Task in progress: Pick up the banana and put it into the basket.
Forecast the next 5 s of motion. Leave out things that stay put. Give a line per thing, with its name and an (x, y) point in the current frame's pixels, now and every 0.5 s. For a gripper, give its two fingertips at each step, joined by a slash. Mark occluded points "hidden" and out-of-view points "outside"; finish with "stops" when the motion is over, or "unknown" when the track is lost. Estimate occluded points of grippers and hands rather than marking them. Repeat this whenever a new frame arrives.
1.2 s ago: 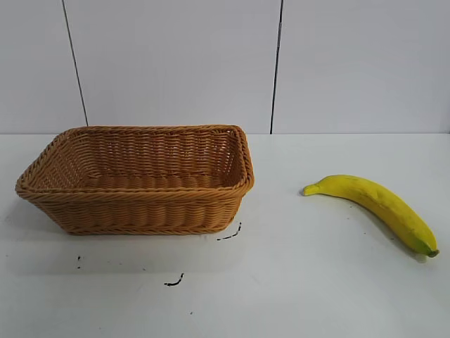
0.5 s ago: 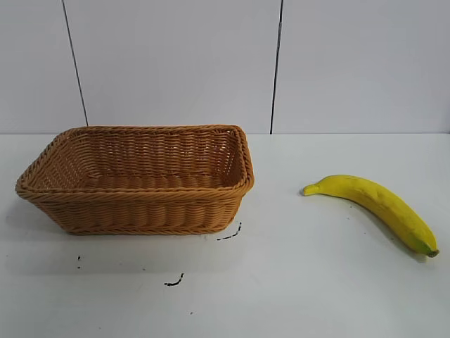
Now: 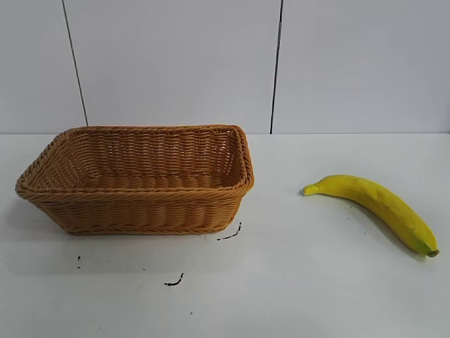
yellow banana: (380, 204) (380, 204) (380, 204) (380, 204) (380, 204) (379, 204) (385, 178) (388, 115) (336, 96) (256, 111) (176, 126)
robot's right gripper: outside outside (396, 151)/(432, 144) (372, 189)/(404, 182) (365, 210)/(397, 203) (374, 209)/(388, 206) (387, 162)/(403, 159) (370, 88)/(386, 86) (249, 63)/(262, 59) (159, 103)/(169, 92) (150, 145)/(159, 133)

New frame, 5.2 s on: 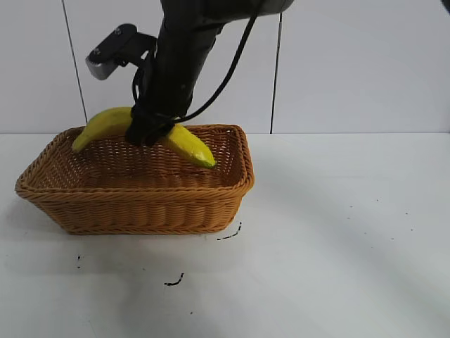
yellow banana: (144, 132) (142, 148) (153, 180) stops
robot's right gripper: (149, 155)/(158, 143) (140, 158)/(158, 135) (150, 93)/(186, 87) (270, 94)/(303, 92) (349, 98)/(385, 97) (370, 92)/(410, 92) outside outside outside stops

